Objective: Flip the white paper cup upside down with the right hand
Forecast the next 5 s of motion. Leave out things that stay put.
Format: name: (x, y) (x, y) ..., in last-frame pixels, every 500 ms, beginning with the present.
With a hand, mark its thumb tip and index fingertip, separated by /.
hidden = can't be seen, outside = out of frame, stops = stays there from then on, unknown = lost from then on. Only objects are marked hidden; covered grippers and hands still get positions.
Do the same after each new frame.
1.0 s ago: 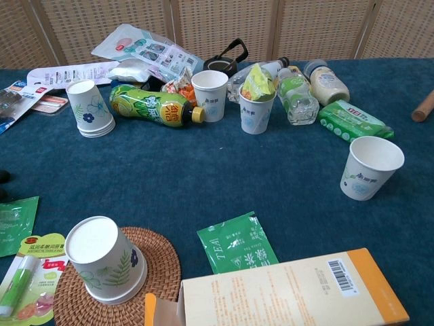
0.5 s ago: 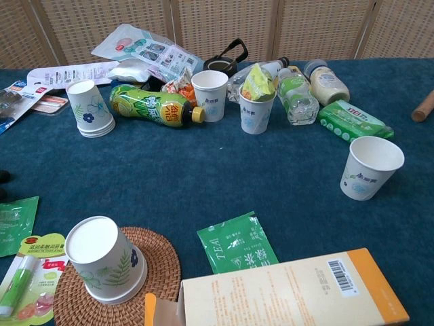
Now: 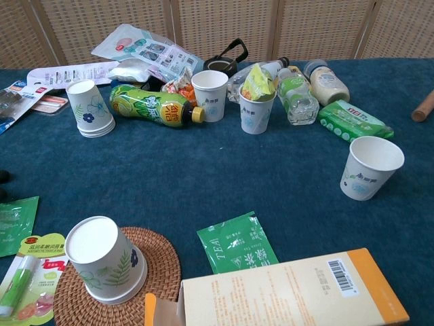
white paper cup with flower print: (370, 168) (370, 168) (370, 168) (370, 168) (370, 168) (375, 167) (382, 161) (383, 155) (371, 163) (363, 170) (363, 170)
right robot hand: outside (433, 199)/(411, 124) (406, 192)/(385, 130) (390, 188)/(374, 136) (380, 184)/(372, 139) (380, 181)/(375, 140) (388, 175)/(379, 136) (392, 174)/(379, 133) (381, 182)/(365, 138) (374, 189)/(349, 128) (391, 193)/(363, 142)

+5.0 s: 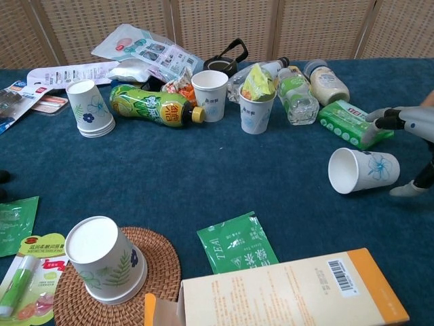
white paper cup with flower print: (363, 170) (363, 170) (363, 170) (372, 150) (366, 148) (358, 146) (348, 140) (345, 140) (331, 152) (330, 157) (330, 157)
right robot hand: (391, 193)/(363, 142) (393, 190)/(372, 150) (388, 187)/(375, 153) (399, 161)/(383, 127) (393, 155)/(372, 121) (384, 148)/(360, 118) (374, 140)/(347, 116) (367, 138)/(339, 118) (359, 145)/(316, 114) (367, 142)/(305, 98) (405, 115)/(347, 54)

